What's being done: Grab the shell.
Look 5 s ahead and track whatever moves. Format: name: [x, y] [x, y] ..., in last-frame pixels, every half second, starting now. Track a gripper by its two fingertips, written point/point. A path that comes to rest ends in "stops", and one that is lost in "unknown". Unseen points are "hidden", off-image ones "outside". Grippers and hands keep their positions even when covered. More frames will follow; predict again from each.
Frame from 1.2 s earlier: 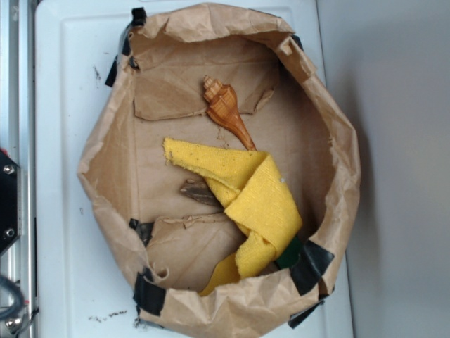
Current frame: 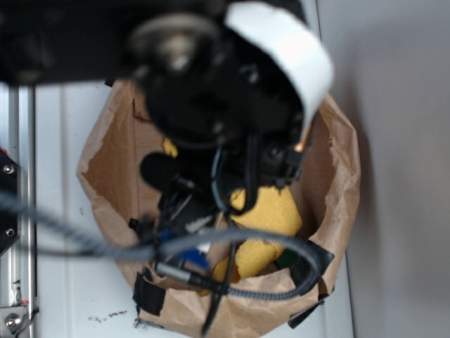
black robot gripper: [200, 175]/[253, 183] [212, 156]/[264, 165] [217, 160]/[265, 170] [217, 155]/[260, 165] [220, 137]/[263, 146] [224, 118]/[266, 127] [225, 118]/[265, 127] [222, 147]/[259, 156] [217, 142]/[254, 152] [223, 123]/[260, 131] [231, 131]/[268, 138]

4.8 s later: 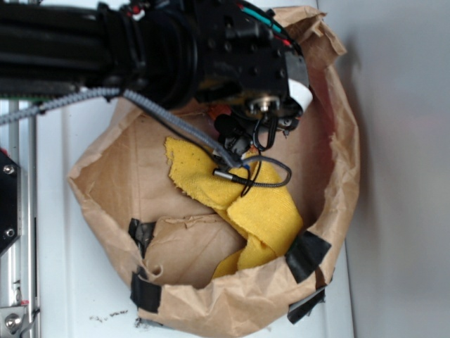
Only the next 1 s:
black robot gripper: [232, 125]/[269, 132] [230, 137]/[267, 144] [228, 137]/[264, 146]

